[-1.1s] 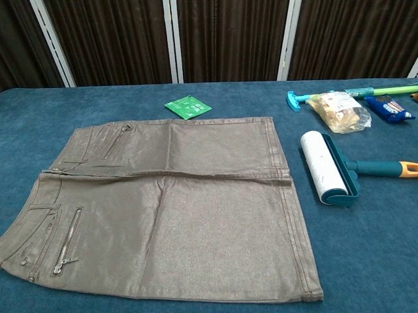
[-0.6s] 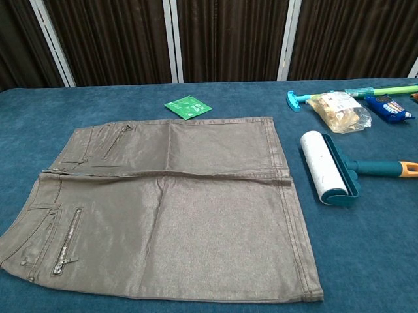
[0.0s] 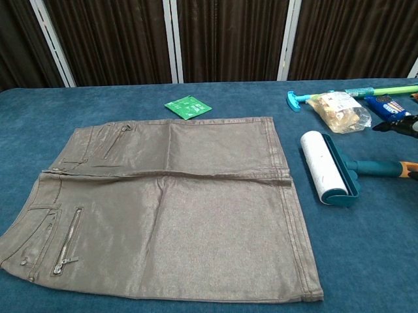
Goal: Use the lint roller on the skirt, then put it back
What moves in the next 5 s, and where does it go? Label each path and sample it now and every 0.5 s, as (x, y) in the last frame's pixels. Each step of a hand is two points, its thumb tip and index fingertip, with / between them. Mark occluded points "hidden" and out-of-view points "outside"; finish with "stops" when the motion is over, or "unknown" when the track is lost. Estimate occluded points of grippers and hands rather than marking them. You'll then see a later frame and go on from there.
teal lint roller with white roll: (345, 168) (345, 168) (342, 166) (326, 148) (279, 158) (211, 212) (209, 227) (254, 198) (259, 198) (224, 230) (242, 219)
five-fingered robot hand: (409, 175)/(373, 128) (385, 180)/(351, 138) (375, 171)/(351, 154) (357, 145)/(342, 132) (316, 143)/(295, 132) (250, 178)/(226, 170) (242, 193)/(219, 186) (283, 169)/(264, 162) (288, 169)/(268, 161) (253, 195)/(231, 187) (268, 186)/(246, 179)

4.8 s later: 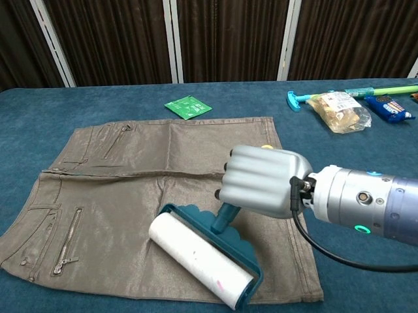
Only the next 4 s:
teal lint roller with white roll: (215, 241) (281, 185) (264, 202) (231, 233) (275, 202) (344, 170) (362, 167) stops
five-fingered robot hand: (242, 204)/(219, 196) (307, 160)/(288, 153) (294, 176)/(272, 167) (260, 202)/(238, 192) (302, 176)/(282, 167) (372, 153)/(352, 143) (400, 136)/(356, 124) outside outside

